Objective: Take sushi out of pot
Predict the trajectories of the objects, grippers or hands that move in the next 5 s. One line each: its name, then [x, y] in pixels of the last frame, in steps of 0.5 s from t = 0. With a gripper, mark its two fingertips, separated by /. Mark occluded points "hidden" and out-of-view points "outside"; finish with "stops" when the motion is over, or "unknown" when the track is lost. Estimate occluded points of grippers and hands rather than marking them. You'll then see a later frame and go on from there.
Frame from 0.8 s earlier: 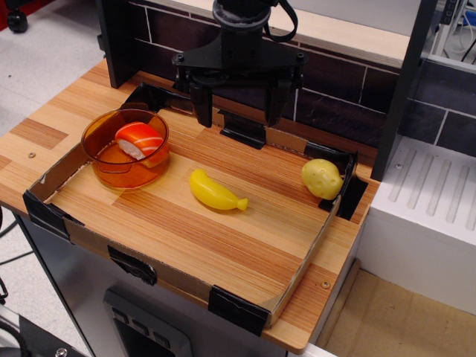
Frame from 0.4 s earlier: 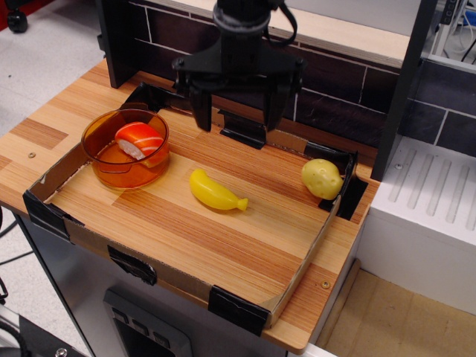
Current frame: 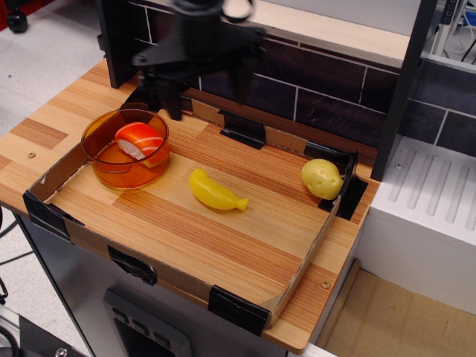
salmon sushi piece: [141, 143] [141, 143] [141, 143] [141, 143] [141, 143] [140, 143] [140, 144] [132, 87] [208, 105] [254, 137] [258, 155]
black robot gripper: [176, 119]/[241, 102] [117, 110]/[165, 83] [102, 129]/[144, 102] [105, 147]/[144, 120] [111, 160]/[150, 130] [118, 163]/[151, 135] [125, 160]/[150, 137] [116, 105]/[138, 83] [189, 119]/[217, 101] [235, 147]/[269, 136] [237, 161]/[279, 156]

